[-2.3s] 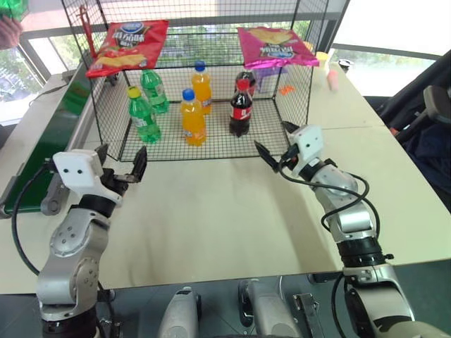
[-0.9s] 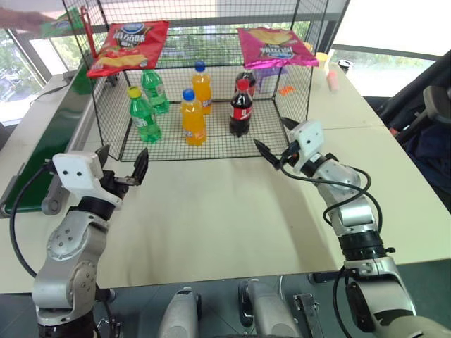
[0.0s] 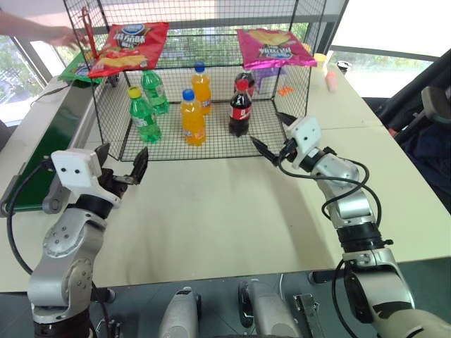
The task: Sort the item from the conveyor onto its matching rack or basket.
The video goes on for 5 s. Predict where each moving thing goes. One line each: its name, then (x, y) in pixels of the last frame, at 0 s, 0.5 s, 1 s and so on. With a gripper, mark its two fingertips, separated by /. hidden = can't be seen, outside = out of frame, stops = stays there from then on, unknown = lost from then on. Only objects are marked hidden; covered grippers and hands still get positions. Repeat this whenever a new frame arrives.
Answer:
green chip bag: (83, 69) (75, 84) (62, 104) (49, 127) (35, 158) (23, 188) (20, 197) (46, 180) (87, 152) (109, 132) (120, 126)
left gripper: (109, 142)/(147, 146) (84, 140)/(126, 157) (33, 188)/(71, 197) outside outside (0, 211)/(1, 218) (1, 210)/(5, 215) (18, 179)/(22, 185) (65, 137)/(69, 143) (93, 111)/(98, 117) (103, 110)/(107, 115)
right gripper: (250, 137)/(276, 113) (243, 137)/(266, 111) (221, 140)/(240, 114) (206, 151)/(220, 123) (205, 180)/(212, 148) (205, 194)/(207, 161) (205, 191)/(208, 158) (203, 184)/(208, 152) (203, 162)/(208, 132) (198, 173)/(201, 139) (182, 156)/(185, 136)

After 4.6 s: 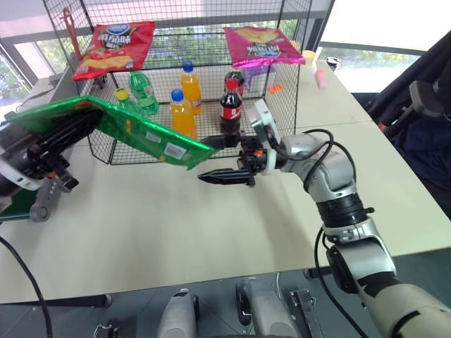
green chip bag: (113, 128) (122, 125) (122, 113) (115, 86) (107, 59) (128, 61) (163, 50) (180, 42) (184, 35) (184, 47) (182, 55)
left gripper: (97, 106)/(102, 112) (104, 110)/(109, 115) (99, 118)/(107, 123) (75, 134)/(94, 138) (52, 149)/(81, 153) (51, 157)/(84, 160) (60, 159)/(94, 162) (68, 159)/(101, 163) stops
right gripper: (197, 177)/(199, 142) (178, 151)/(181, 135) (168, 124)/(170, 120) (163, 94)/(165, 88) (158, 64)/(159, 56) (157, 57)/(157, 51) (177, 47)/(178, 41) (185, 41)/(187, 36) (185, 37)/(187, 32) (178, 51)/(195, 28) (174, 61)/(196, 32)

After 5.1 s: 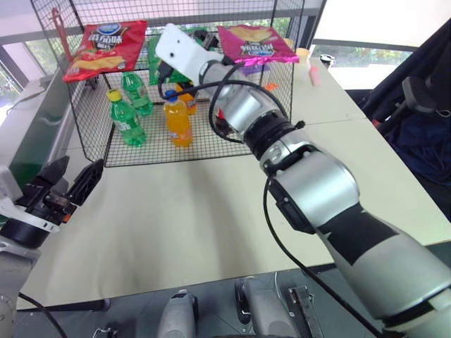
green chip bag: (182, 56) (181, 52) (180, 46) (183, 47) (183, 41) (179, 43) (176, 46) (188, 39) (196, 41) (197, 51) (195, 53)
left gripper: (69, 156)/(103, 159) (73, 154)/(106, 158) (75, 154)/(109, 158) (75, 154)/(109, 158) (75, 154)/(109, 158) (75, 154)/(108, 158) (74, 154)/(108, 158) (75, 152)/(109, 156) (77, 150)/(111, 155) stops
right gripper: (173, 62)/(196, 33) (173, 60)/(196, 28) (169, 58)/(186, 23) (167, 57)/(176, 31) (172, 44)/(174, 39) (168, 48)/(169, 42) (163, 51)/(164, 46) (177, 41)/(179, 35) (184, 49)/(191, 38) (178, 76)/(195, 52) (144, 70)/(161, 39)

